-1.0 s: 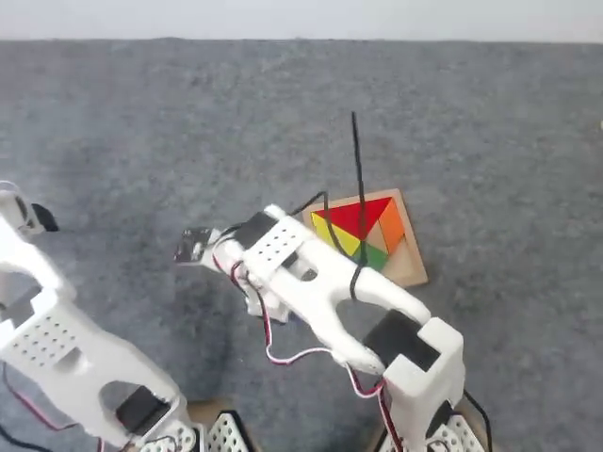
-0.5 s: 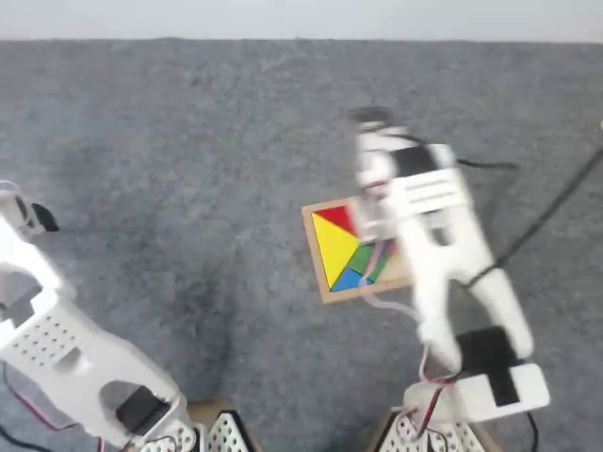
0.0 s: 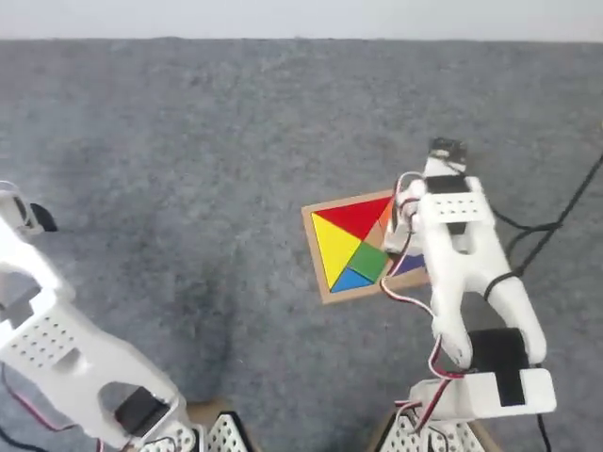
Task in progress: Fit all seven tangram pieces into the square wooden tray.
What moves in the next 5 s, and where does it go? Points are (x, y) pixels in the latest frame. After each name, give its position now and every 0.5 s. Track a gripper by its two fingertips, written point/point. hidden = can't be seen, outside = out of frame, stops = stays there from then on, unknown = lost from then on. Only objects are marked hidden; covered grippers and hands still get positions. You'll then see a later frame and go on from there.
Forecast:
purple triangle tangram piece: (415, 256) (402, 261) (390, 264) (400, 264) (403, 268) (404, 272) (403, 271) (399, 263) stops
left gripper: (56, 230)/(28, 243) (56, 230)/(28, 243) (57, 230)/(28, 243) (57, 230)/(28, 243) (57, 230)/(28, 243) (57, 230)/(28, 243) (57, 230)/(28, 243) (60, 226)/(31, 239) (86, 214)/(53, 228) (154, 240)/(116, 250) (185, 260)/(147, 268)
right gripper: (405, 250)/(429, 250) (393, 255)/(418, 252) (381, 258)/(405, 254) (388, 257)/(414, 254) (389, 257)/(416, 255) (401, 261)/(423, 261) (406, 264)/(425, 265) (404, 260)/(423, 261) (407, 265)/(426, 267) (414, 286)/(434, 285) (423, 297)/(448, 299)

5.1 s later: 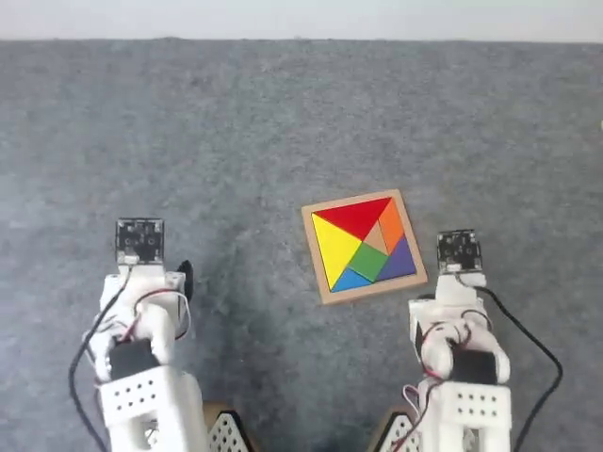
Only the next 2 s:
left gripper: (187, 264)/(149, 271) (187, 266)/(151, 275) (229, 288)/(188, 285) stops
right gripper: (425, 298)/(451, 301) (426, 302)/(452, 303) (445, 313)/(466, 317) stops

